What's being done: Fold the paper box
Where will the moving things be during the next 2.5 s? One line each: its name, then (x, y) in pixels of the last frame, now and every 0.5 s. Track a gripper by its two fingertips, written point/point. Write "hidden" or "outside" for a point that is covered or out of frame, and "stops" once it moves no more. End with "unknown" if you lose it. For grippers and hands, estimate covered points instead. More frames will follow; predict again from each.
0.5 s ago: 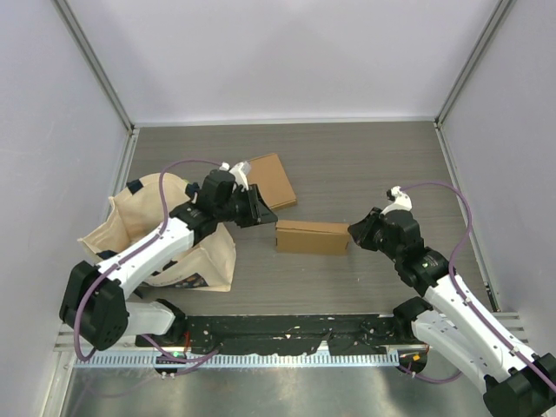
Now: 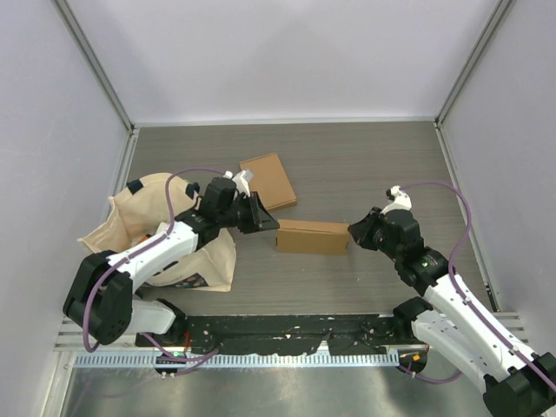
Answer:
brown cardboard box: (313, 237) (313, 241) (303, 260) (307, 256) (330, 232) (350, 210)
robot's left gripper: (276, 226)/(278, 226) (276, 232)/(278, 232) (260, 229)/(280, 229) (265, 248)/(287, 252) (300, 225)/(319, 228) (297, 159)/(327, 169)
robot's right gripper: (350, 229)/(351, 229) (348, 240)/(352, 242) (341, 253)/(357, 262) (334, 261)/(349, 270) (345, 243)/(360, 254) (381, 184)/(407, 197)

